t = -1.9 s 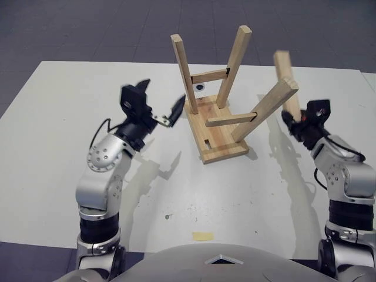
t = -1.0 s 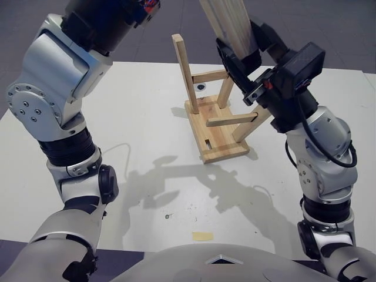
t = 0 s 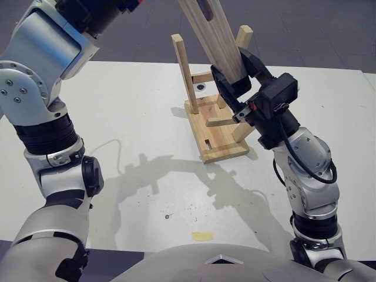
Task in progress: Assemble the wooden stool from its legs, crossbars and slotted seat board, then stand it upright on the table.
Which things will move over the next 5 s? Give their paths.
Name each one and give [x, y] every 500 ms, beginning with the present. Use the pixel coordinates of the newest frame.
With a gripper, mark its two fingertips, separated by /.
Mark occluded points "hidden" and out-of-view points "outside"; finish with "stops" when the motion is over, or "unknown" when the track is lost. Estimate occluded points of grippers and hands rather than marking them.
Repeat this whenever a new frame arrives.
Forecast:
wooden stool: [224, 104] [224, 104] [224, 104] [201, 110] [200, 110] [201, 111] [202, 111] [208, 109] [212, 107] [211, 107] [209, 106]
wooden stool leg: [206, 12] [215, 2] [145, 2] [114, 5] [110, 28] [126, 48] [136, 65] [146, 86] [156, 96] [161, 97] [164, 97]
left gripper: outside outside outside outside [86, 0]/[100, 0] [109, 4]/[122, 4] [124, 26]/[136, 25] [134, 50]/[145, 49] [143, 61]/[153, 61] [150, 63]/[161, 63] [155, 65]/[166, 65]
right gripper: [211, 66]/[239, 47] [237, 42]/[276, 25] [374, 15]/[375, 15] [257, 86]/[285, 79] [249, 86]/[259, 68] [204, 122]/[219, 100] [207, 119]/[219, 102] [212, 114]/[224, 101] [214, 111]/[226, 98] [212, 110]/[224, 97] [209, 109]/[221, 97]

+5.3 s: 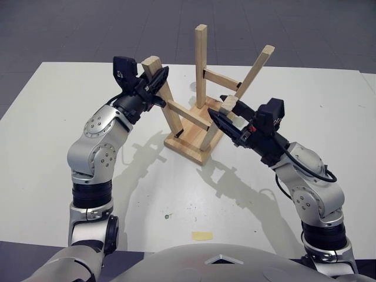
wooden stool: [208, 106] [210, 108] [218, 113] [243, 130] [244, 130] [227, 118] [220, 104] [217, 103] [216, 103] [215, 103] [210, 104]
wooden stool leg: [165, 97] [170, 97] [180, 100] [194, 115] [194, 116] [189, 109] [185, 95] [180, 98] [179, 99] [179, 100] [175, 104]
left gripper: [157, 66]/[169, 66] [164, 67]/[175, 68] [177, 69]/[189, 72] [197, 83]/[206, 89] [199, 86]/[207, 92] [188, 79]/[199, 82] [182, 66]/[196, 68] [171, 31]/[201, 42] [170, 14]/[209, 31] [175, 11]/[216, 29] outside
right gripper: [207, 109]/[220, 96] [222, 82]/[236, 74] [258, 25]/[272, 25] [200, 108]/[214, 93] [196, 128]/[211, 113] [301, 0]/[314, 0] [308, 0]/[322, 0] [299, 0]/[313, 0] [298, 0]/[312, 0] [295, 18]/[310, 19] [258, 92]/[281, 97]

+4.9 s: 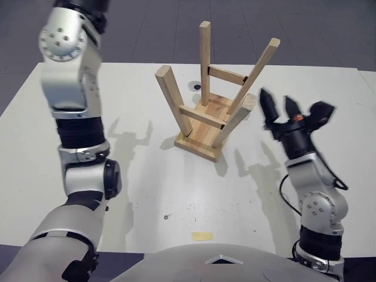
wooden stool: [210, 103] [207, 105] [203, 106] [201, 109] [201, 111] [204, 113] [208, 113] [205, 111] [205, 112] [205, 115] [206, 101]
wooden stool leg: [175, 102] [173, 112] [170, 123] [161, 121] [157, 121] [162, 106] [171, 86] [173, 86] [173, 86] [173, 89] [173, 71]
left gripper: outside outside [160, 135]/[168, 164] [168, 128]/[176, 150] [170, 134]/[175, 145] [169, 130]/[174, 135] [169, 115]/[175, 116] [163, 96]/[172, 99] [157, 119]/[167, 135] [162, 130]/[167, 141] [159, 109]/[161, 114]
right gripper: [262, 88]/[286, 96] [241, 106]/[263, 104] [220, 123]/[239, 112] [217, 144]/[231, 130] [221, 144]/[231, 135] [228, 135]/[235, 133] [238, 123]/[243, 126] [247, 123]/[255, 122] [236, 148]/[252, 131] [231, 153]/[242, 142] [242, 128]/[249, 124]

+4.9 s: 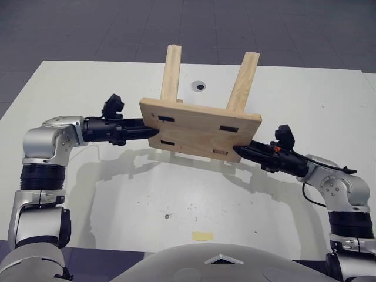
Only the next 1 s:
wooden stool: [203, 113] [219, 52] [239, 69]
wooden stool leg: [170, 79] [185, 39] [224, 53]
left gripper: [158, 123]/[159, 132] [163, 51]/[168, 45] [166, 59]/[174, 50]
right gripper: [233, 147]/[240, 141] [278, 51]/[284, 55] [284, 48]/[289, 56]

